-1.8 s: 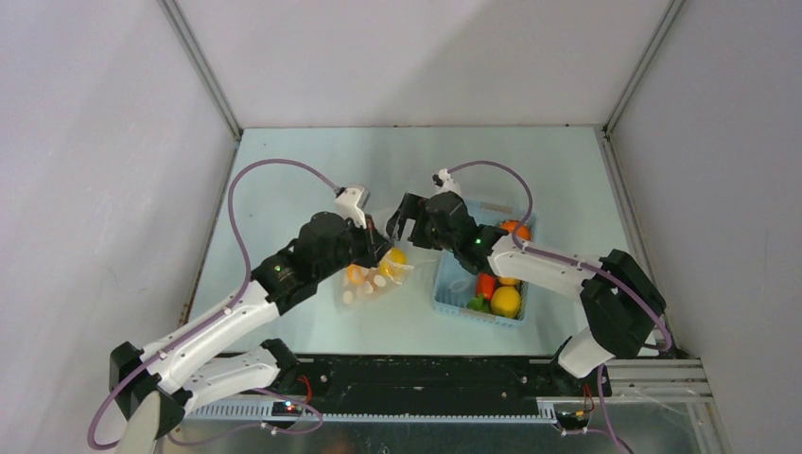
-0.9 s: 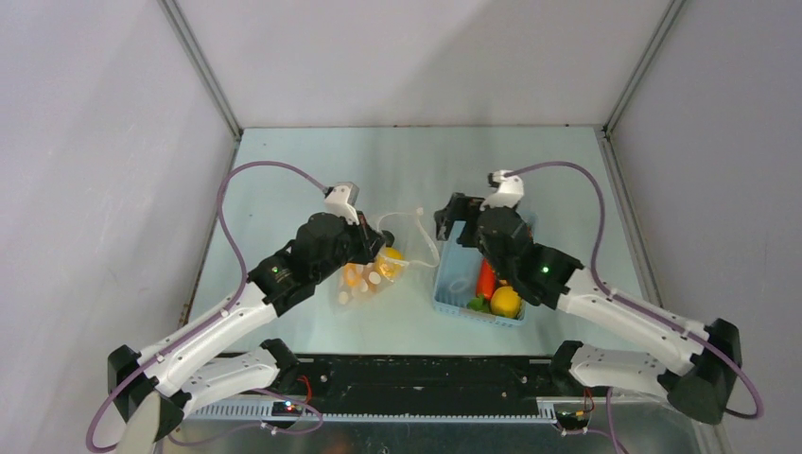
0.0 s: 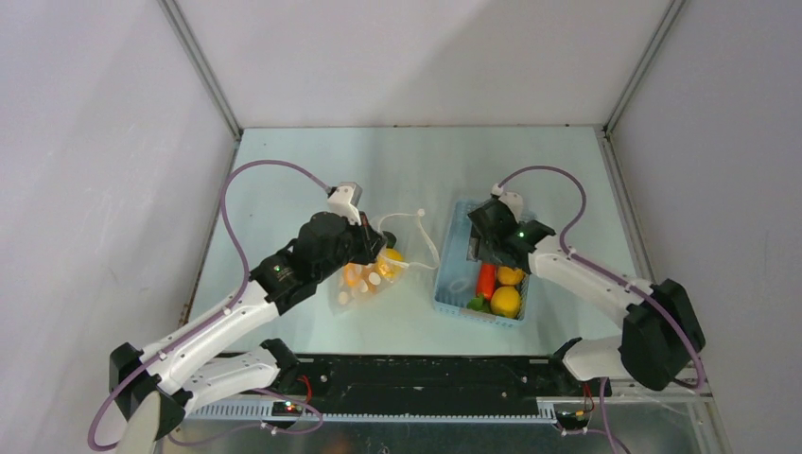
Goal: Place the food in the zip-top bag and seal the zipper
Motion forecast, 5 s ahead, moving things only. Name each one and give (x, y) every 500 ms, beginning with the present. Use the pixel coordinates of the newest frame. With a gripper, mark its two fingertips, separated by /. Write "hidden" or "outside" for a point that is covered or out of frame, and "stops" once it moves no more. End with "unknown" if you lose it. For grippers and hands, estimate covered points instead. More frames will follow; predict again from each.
carrot with green leaves: (486, 276) (486, 276) (485, 276) (470, 256) (455, 235) (436, 218) (416, 217) (405, 220) (405, 240) (405, 260) (407, 270)
round yellow fruit: (388, 262) (388, 262) (388, 263) (389, 264) (389, 265) (390, 266) (390, 267) (392, 267) (392, 273) (392, 280) (392, 284)
robot's right gripper: (475, 253)/(501, 257) (475, 258)/(496, 261) (478, 264)/(493, 266) (479, 254)/(489, 256) (472, 224)/(482, 225) (434, 197)/(444, 195) (411, 197)/(420, 193) (397, 204)/(407, 199) (396, 229)/(405, 222) (393, 253)/(401, 245) (394, 260)/(402, 253)

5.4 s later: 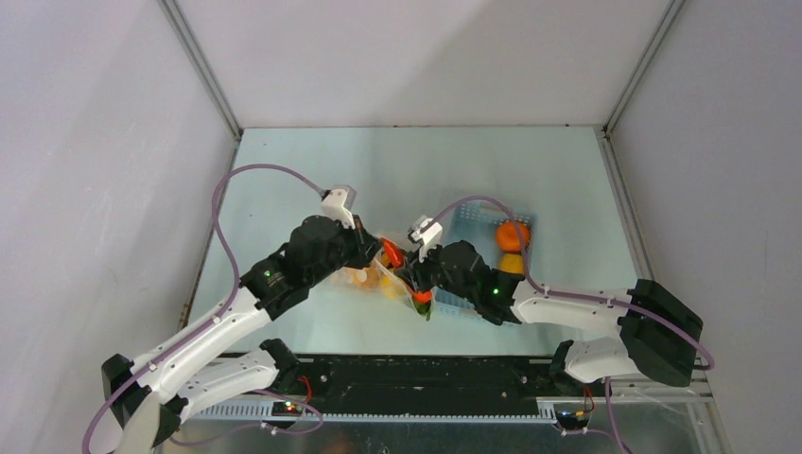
clear zip-top bag: (385, 270) (392, 265) (411, 255) (411, 251) (405, 257) (402, 260) stops
carrot with green leaves: (409, 276) (412, 276) (416, 261) stops
round yellow fruit: (392, 285) (392, 280) (420, 266) (422, 263) (416, 274) (414, 282) stops
orange bell pepper: (363, 273) (363, 270) (398, 244) (399, 243) (386, 274) (380, 286) stops
robot's left gripper: (381, 241)/(381, 241) (396, 251)/(396, 251) (407, 264)/(407, 264) (411, 258)/(411, 258) (404, 234)/(404, 234) (398, 229)/(398, 229) (391, 228)/(391, 228) (395, 231)/(395, 231) (399, 236)/(399, 236) stops
robot's right gripper: (397, 268)/(405, 261) (402, 254)/(411, 253) (414, 236)/(423, 239) (411, 230)/(420, 234) (400, 236)/(433, 238) (414, 228)/(447, 226) (483, 216)/(517, 227) (488, 242)/(518, 222) (499, 243)/(522, 218) (499, 249)/(520, 226) (498, 248)/(520, 228)

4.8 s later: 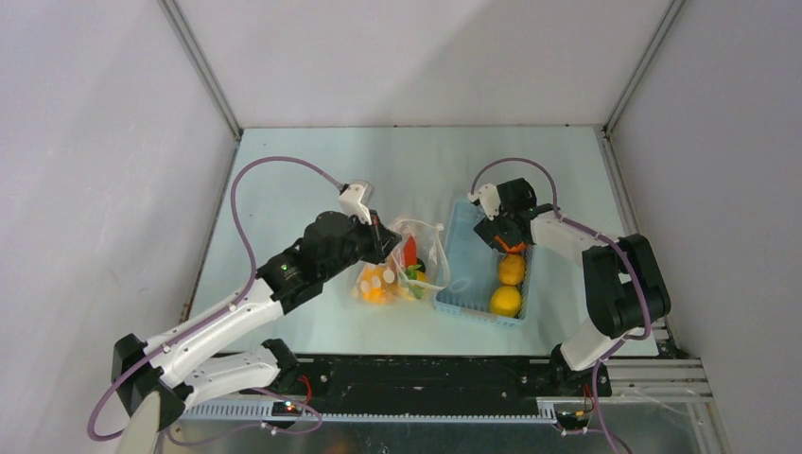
carrot with green leaves: (411, 260) (411, 260) (412, 260) (413, 261) (414, 262) (414, 266) (411, 272) (407, 277) (420, 269) stops
round orange fruit: (510, 238) (505, 227) (478, 227) (437, 234) (422, 238) (414, 246) (415, 256) (413, 258) (411, 245) (409, 246) (403, 246)
round yellow fruit: (414, 285) (414, 285) (414, 285) (416, 285) (415, 285) (414, 285) (406, 287) (396, 290) (414, 291) stops
robot's right gripper: (499, 248)/(520, 227) (495, 243)/(518, 223) (479, 220)/(505, 203) (424, 248)/(439, 222) (403, 244)/(423, 230) (399, 256)/(425, 244) (399, 259)/(426, 249) (397, 256)/(426, 253) (391, 237)/(419, 239) (394, 236)/(426, 239) (394, 236)/(427, 232)

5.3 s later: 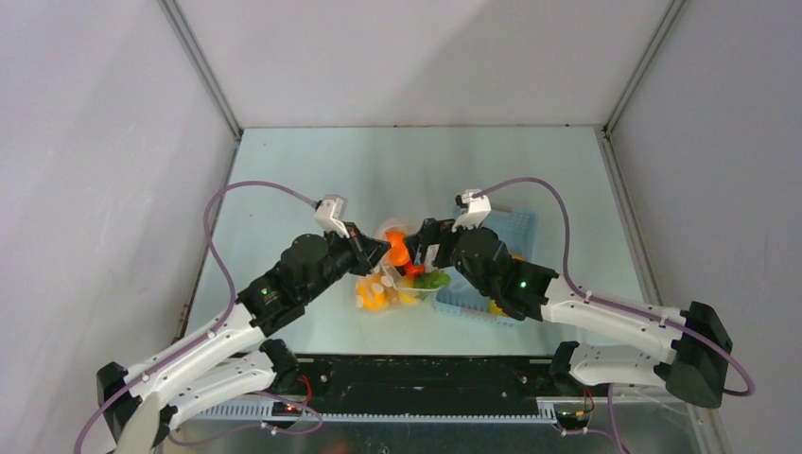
clear zip-top bag: (400, 266) (400, 266) (401, 262) (406, 249) (409, 247) (407, 253) stops
carrot with green leaves: (420, 271) (419, 270) (417, 263) (418, 242) (423, 238) (425, 243) stops
round yellow fruit: (410, 291) (410, 291) (411, 285) (420, 268) stops
orange bell pepper: (373, 293) (373, 293) (376, 292) (394, 286) (395, 285) (386, 287) stops
robot's right gripper: (407, 237)/(440, 233) (435, 255)/(454, 254) (434, 253)/(434, 253) (423, 227)/(423, 227) (435, 228)/(439, 228) (437, 225)/(475, 221) (486, 250)/(524, 256) (487, 259)/(524, 266) (488, 264)/(523, 272) (490, 261)/(519, 269) (493, 256)/(516, 264)

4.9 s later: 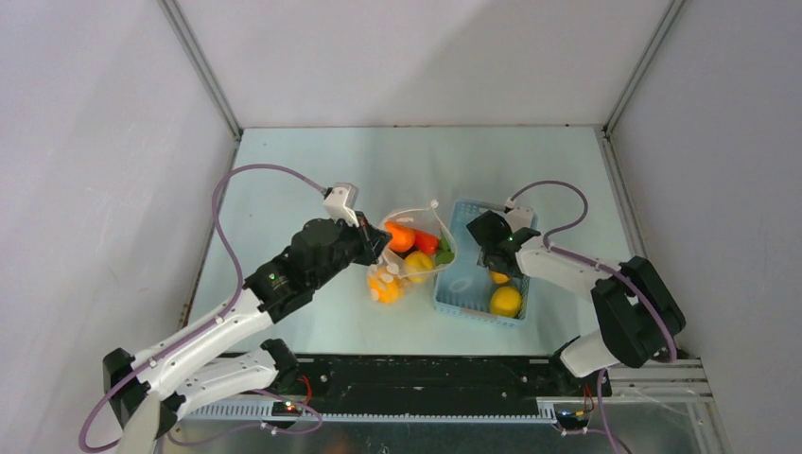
golden yellow oval fruit: (500, 267) (498, 241) (456, 234) (416, 238) (410, 250) (410, 263) stops
robot's right gripper: (492, 260)/(515, 267) (497, 237)/(519, 246) (445, 226)/(462, 223) (401, 238)/(421, 232) (404, 240)/(437, 229) (444, 236)/(480, 232) (482, 252)/(519, 257) (481, 273)/(518, 277) (481, 286)/(518, 289) (481, 294)/(516, 296) (473, 302)/(505, 302)

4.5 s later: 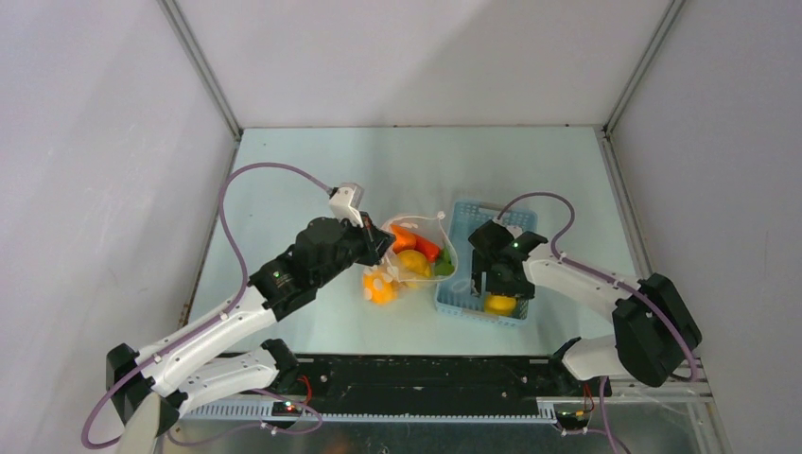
yellow lemon: (500, 300) (494, 299) (489, 295) (490, 276) (456, 250) (423, 247) (417, 251) (418, 251) (419, 244) stops
robot's right gripper: (481, 295)/(516, 297) (473, 302)/(505, 303) (471, 303)/(501, 303) (476, 272)/(506, 274) (448, 240)/(473, 235) (400, 250)/(424, 240) (392, 240)/(421, 236) (394, 240)/(430, 235) (398, 238)/(435, 228) (437, 229)/(469, 226) (442, 243)/(468, 231)

